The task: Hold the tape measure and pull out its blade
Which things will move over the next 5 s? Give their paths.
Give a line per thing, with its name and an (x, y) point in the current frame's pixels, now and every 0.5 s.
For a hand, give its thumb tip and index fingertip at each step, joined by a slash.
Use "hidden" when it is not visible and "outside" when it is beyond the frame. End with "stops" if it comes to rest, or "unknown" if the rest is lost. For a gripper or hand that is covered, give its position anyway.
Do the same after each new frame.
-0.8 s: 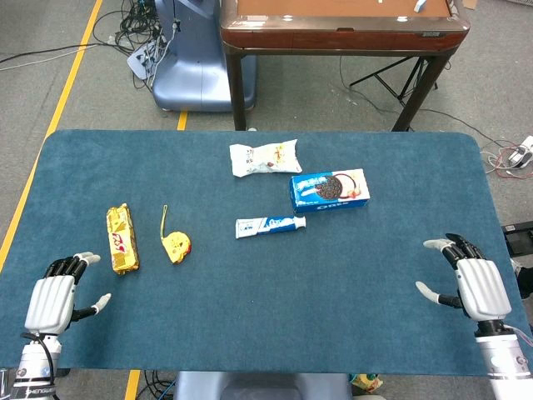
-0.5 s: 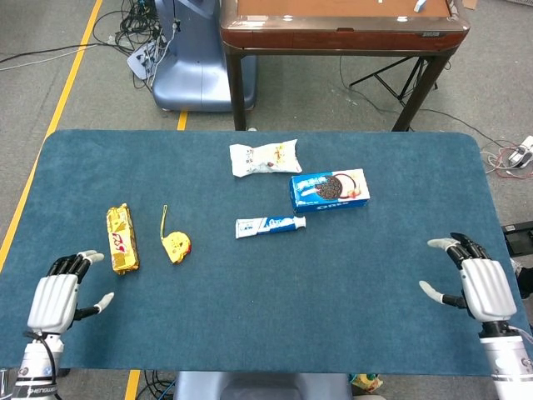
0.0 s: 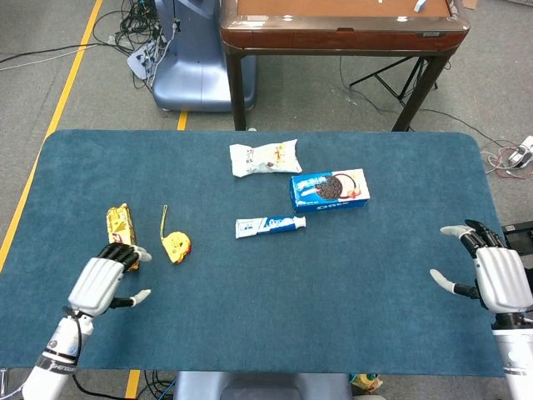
yellow tape measure: (176, 245) (176, 245) (176, 245) (176, 245) (182, 245) (184, 246) (184, 246) (184, 246) (184, 246) (185, 243) (189, 236)
left hand: (150, 291)/(151, 258) (172, 296)/(178, 266) (165, 298)/(172, 269) (164, 291)/(168, 261) (179, 286)/(184, 258) (182, 271)/(184, 240) (182, 264)/(183, 229) (186, 262)/(182, 226) (190, 259)/(179, 228) (192, 255)/(178, 227) (195, 246)/(178, 224)
right hand: (431, 270)/(441, 230) (437, 272)/(447, 232) (440, 275)/(451, 236) (442, 277)/(453, 237) (448, 279)/(461, 240) (451, 280)/(463, 241) (454, 281)/(467, 243) (458, 282)/(470, 244) (459, 281)/(472, 244) (454, 279)/(467, 242) (430, 275)/(437, 237)

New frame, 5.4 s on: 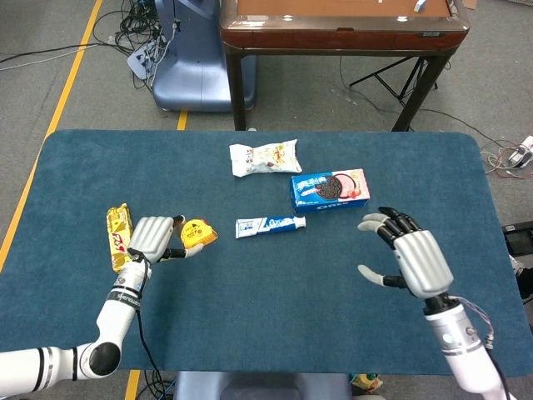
yellow tape measure: (197, 233) (210, 236) (216, 240) (222, 242) (224, 242) (222, 242) (220, 239) (217, 237) (208, 236) (199, 237) (199, 238)
left hand: (202, 245)/(185, 221) (213, 248)/(196, 223) (219, 251)/(202, 227) (226, 254)/(209, 229) (227, 254)/(211, 229) (225, 253)/(208, 227) (222, 252)/(206, 226) (220, 248)/(204, 223) (208, 248)/(193, 224) (198, 248)/(184, 226) (197, 249)/(184, 227)
right hand: (359, 267)/(358, 227) (290, 258)/(286, 219) (256, 252)/(252, 207) (243, 249)/(239, 204) (242, 245)/(239, 202) (244, 237)/(243, 198) (250, 225)/(249, 218) (252, 222)/(252, 216) (291, 205)/(292, 200) (337, 189)/(339, 183) (357, 186)/(359, 181)

